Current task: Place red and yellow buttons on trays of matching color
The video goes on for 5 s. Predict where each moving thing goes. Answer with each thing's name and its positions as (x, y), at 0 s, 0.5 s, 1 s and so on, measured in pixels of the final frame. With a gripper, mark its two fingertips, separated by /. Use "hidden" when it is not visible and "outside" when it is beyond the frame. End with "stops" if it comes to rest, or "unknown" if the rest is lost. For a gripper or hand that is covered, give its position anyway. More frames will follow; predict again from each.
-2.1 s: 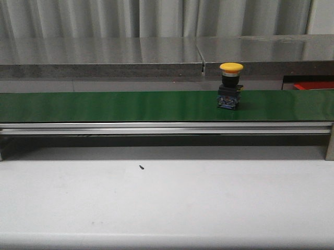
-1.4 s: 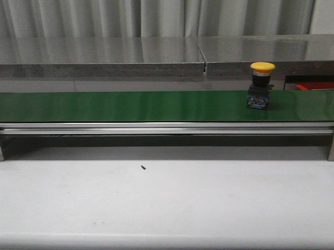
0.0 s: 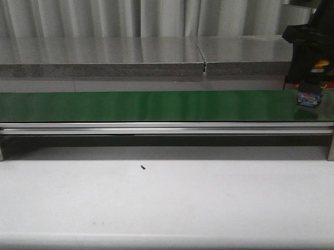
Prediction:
robot's right gripper: (301, 81)/(318, 82) outside outside outside outside outside outside outside stops

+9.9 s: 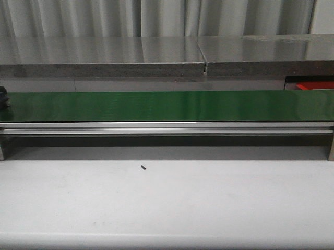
red mushroom push button: (2, 95) (16, 92) (31, 90) (46, 88) (66, 88) (86, 87) (105, 87) (123, 87) (141, 87) (160, 87) (180, 87)
yellow mushroom push button: hidden hidden hidden hidden hidden hidden hidden hidden hidden (2, 89) (13, 88)

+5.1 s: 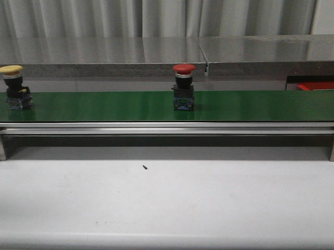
red mushroom push button: (184, 87) (203, 87) (222, 87) (241, 87) (260, 86) (281, 86) (300, 84) (310, 80) hidden hidden hidden
yellow mushroom push button: (16, 88) (34, 88) (52, 88) (70, 87) (87, 87) (106, 87) (125, 87) (142, 87) (161, 86) (180, 86) (198, 86)
robot's right gripper: outside outside outside outside outside (300, 76)/outside (284, 83)/(308, 83) (317, 55)/outside outside outside outside

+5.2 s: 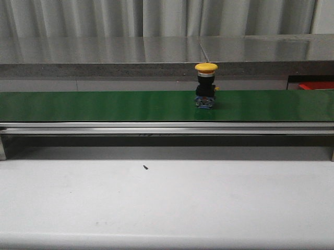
yellow mushroom push button: (206, 86) (224, 86) (243, 85) (258, 85) (276, 85) (296, 85) (316, 85) (332, 87) hidden hidden hidden

